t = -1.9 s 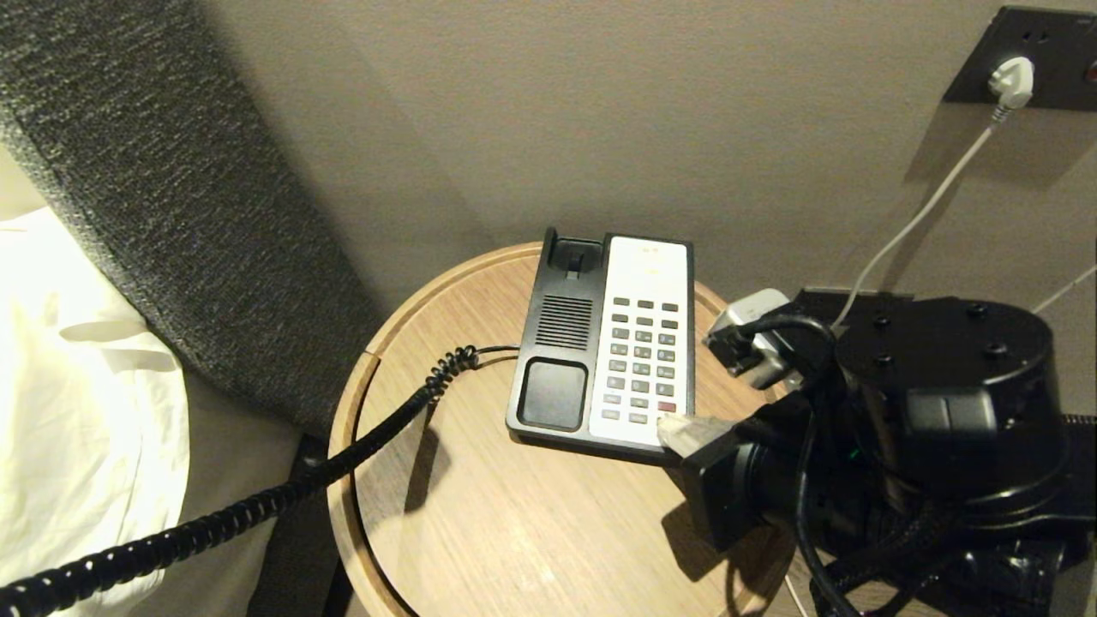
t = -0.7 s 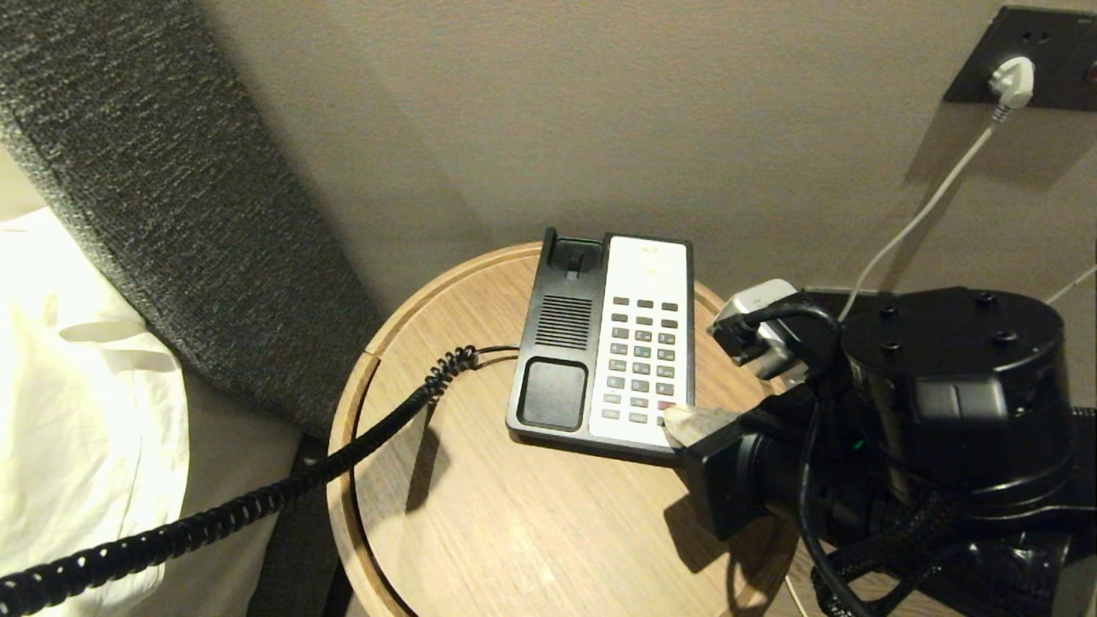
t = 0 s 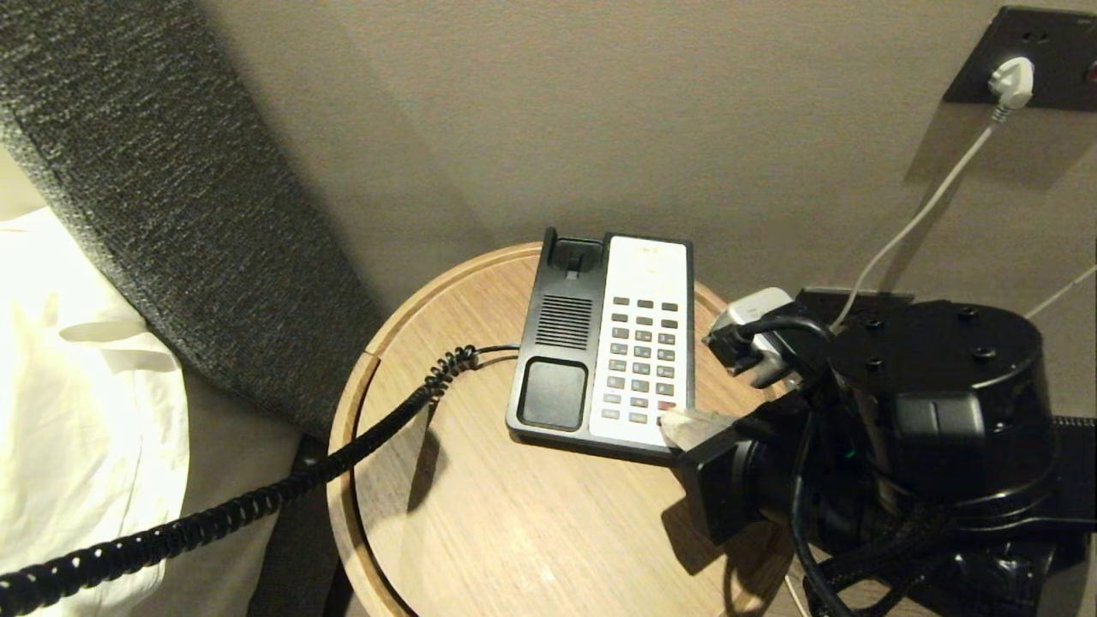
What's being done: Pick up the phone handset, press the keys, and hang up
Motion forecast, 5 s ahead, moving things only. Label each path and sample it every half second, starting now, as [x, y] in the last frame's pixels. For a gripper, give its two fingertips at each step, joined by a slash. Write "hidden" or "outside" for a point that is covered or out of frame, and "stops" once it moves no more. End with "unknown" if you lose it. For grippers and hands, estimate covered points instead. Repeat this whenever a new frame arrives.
black phone handset: hidden hidden [17, 43] [173, 247] [394, 280] [487, 295] [529, 312] [559, 324] [549, 319] stops
robot's left gripper: outside outside outside [206, 248]/[193, 246] [379, 260]/[426, 261] [474, 259]/[527, 262] [514, 275]/[564, 280] [532, 284]/[579, 290] [519, 282]/[562, 286] [528, 292]/[570, 297] [530, 305]/[571, 307]
robot's right gripper: [670, 422]/[672, 421] [671, 422]/[673, 420] [684, 404]/[686, 403] [742, 368]/[744, 367] [820, 364]/[822, 364] [874, 386]/[877, 386] [908, 393]/[911, 393] [928, 393]/[930, 393] [932, 394]/[935, 394] [935, 407]/[938, 407] [935, 414]/[938, 414]

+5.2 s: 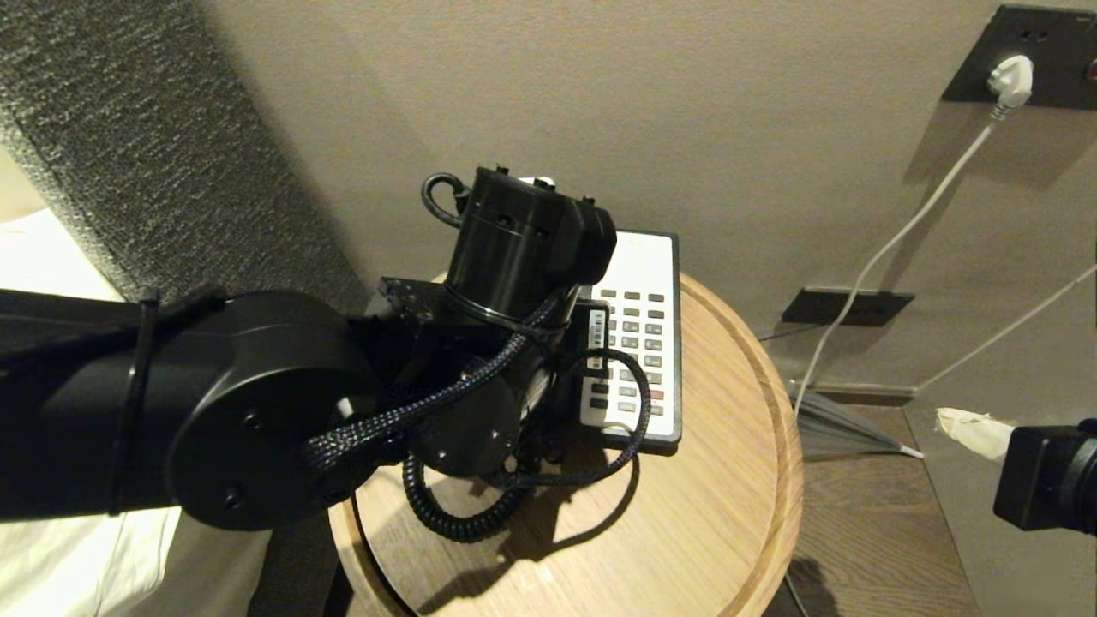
robot's left gripper: [531, 309]/[572, 312] [523, 312]/[579, 316] [501, 293]/[592, 296] [468, 253]/[537, 249] [401, 175]/[406, 174] [300, 117]/[305, 114] [234, 85]/[238, 81] [232, 85]/[236, 81] [232, 83]/[236, 79] [229, 82]/[233, 78] [224, 93]/[229, 89]
robot's right gripper: [937, 415]/[939, 415] [937, 415]/[939, 415] [940, 422]/[943, 422] [935, 400]/[938, 400] [828, 332]/[830, 332] [682, 355]/[684, 354] [655, 376]/[658, 375] [664, 397]/[666, 396] stops

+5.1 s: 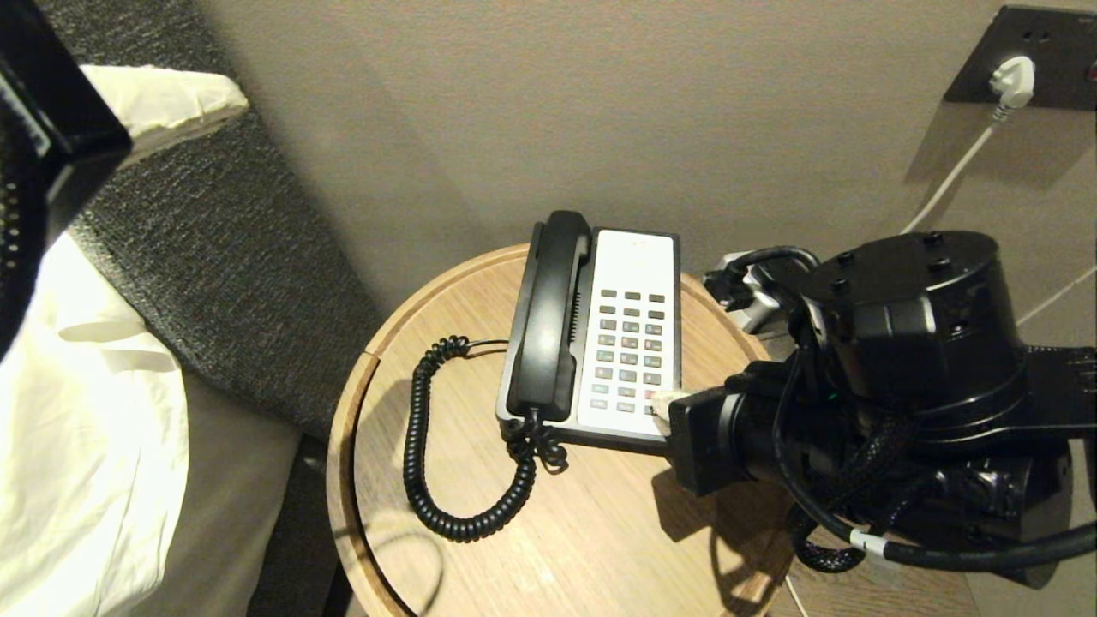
robot's left gripper: [223, 93]/[228, 89] [223, 101]/[227, 97] [215, 101]/[219, 97] [210, 103]/[214, 99] [210, 106]/[214, 102] [211, 107]/[215, 103] [200, 104]/[204, 100] [197, 104]/[201, 99] [198, 108]/[202, 104] [191, 112]/[196, 108] [188, 109]/[192, 105]

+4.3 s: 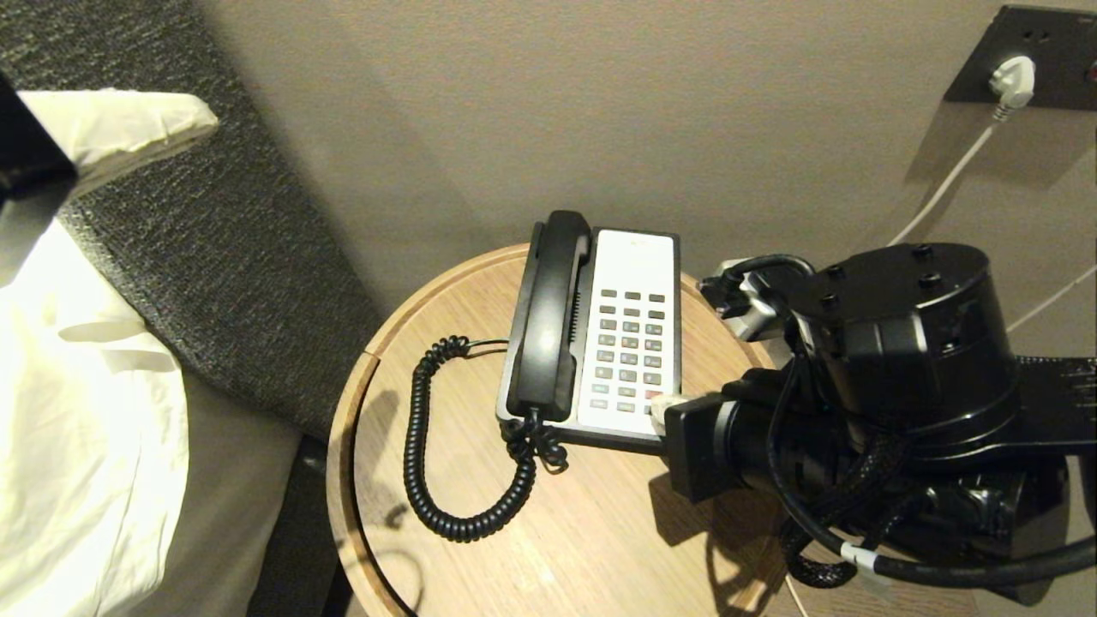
robot's left gripper: [193, 112]/[197, 108] [191, 111]/[195, 107] [184, 108]/[187, 104] [200, 148]/[204, 144] [41, 220]/[46, 216] outside outside outside outside stops
robot's right gripper: [658, 403]/[660, 402] [655, 403]/[657, 402] [655, 409]/[658, 408] [662, 386]/[665, 386] [696, 368]/[698, 368] [734, 367]/[736, 367] [755, 376]/[757, 375] [766, 378]/[768, 378] [774, 391]/[777, 390] [815, 397]/[817, 397] [919, 429]/[921, 429]

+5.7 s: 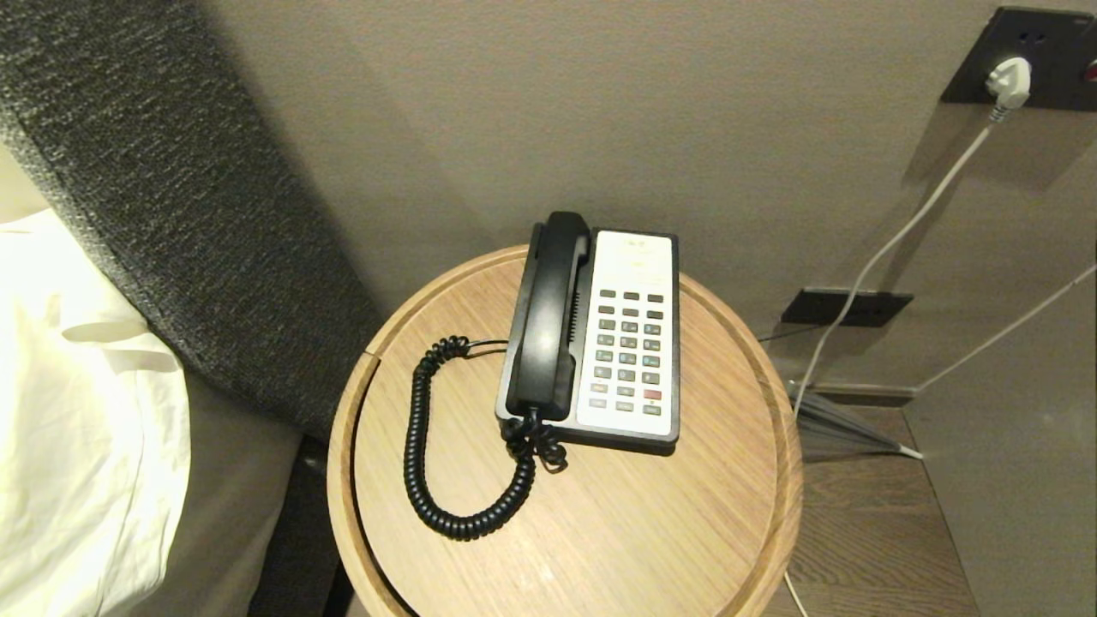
black phone handset: [548, 317] [548, 317] [548, 317] [548, 317] [548, 317] [548, 320] [550, 327] [551, 339] [552, 353] [552, 368] [552, 370]
phone base with white keypad: [593, 339] [593, 339] [593, 339] [593, 339] [593, 340] [592, 342] [589, 349] [586, 360] [582, 373] [579, 388] [579, 391]

